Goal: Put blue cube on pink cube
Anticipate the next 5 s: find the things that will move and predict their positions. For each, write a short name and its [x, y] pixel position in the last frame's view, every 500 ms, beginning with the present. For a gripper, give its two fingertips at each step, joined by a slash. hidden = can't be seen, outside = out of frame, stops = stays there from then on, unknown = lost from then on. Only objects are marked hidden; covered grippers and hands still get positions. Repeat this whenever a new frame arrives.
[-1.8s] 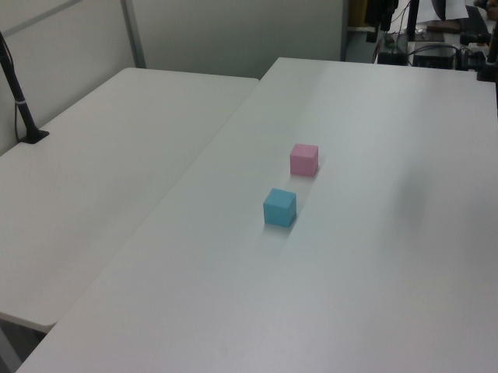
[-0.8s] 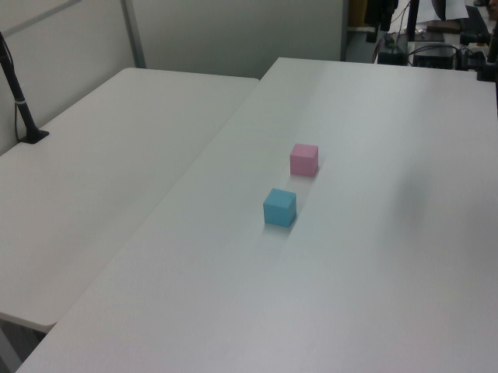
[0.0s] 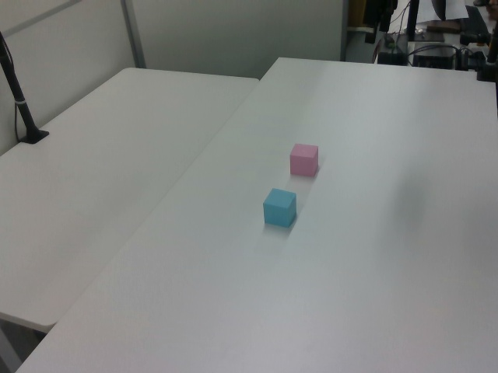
gripper: [384, 32]/[370, 43] [383, 32]/[369, 44] [383, 31]/[370, 44] [375, 43]/[364, 58] [370, 54]/[361, 70] [365, 68]/[356, 85] [341, 96]/[331, 110] [318, 118]/[307, 132] [304, 143]/[289, 158] [298, 168]/[281, 185] [290, 176]/[273, 194]

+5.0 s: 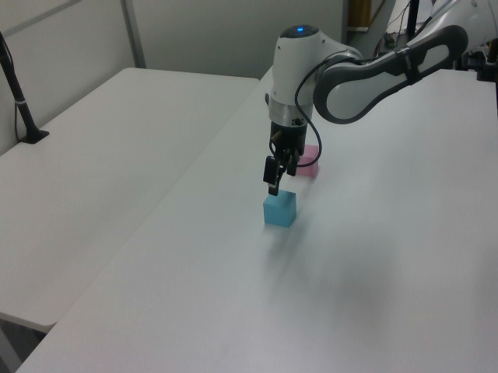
blue cube: [280, 207] [280, 207] [280, 207] [276, 204] [278, 171] [297, 129] [312, 107] [311, 105] [305, 116] [303, 129] [303, 137]
gripper: [291, 176]/[274, 194] [290, 186]/[274, 206] [292, 194]/[277, 215] [290, 203]/[280, 218] [282, 172]/[271, 185] [307, 123]/[299, 135] [323, 102]/[318, 113] [324, 98]/[317, 110] [315, 112]/[308, 123] [313, 126]/[307, 138] [314, 134]/[308, 146]

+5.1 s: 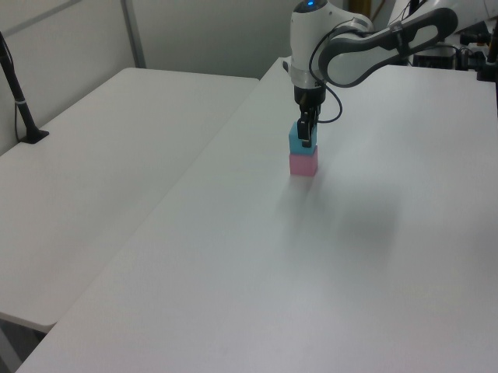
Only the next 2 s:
gripper: [313, 134]/[307, 147] [315, 129]/[305, 149] [321, 103]/[306, 121] [368, 39]/[348, 54] [389, 18]/[373, 32]

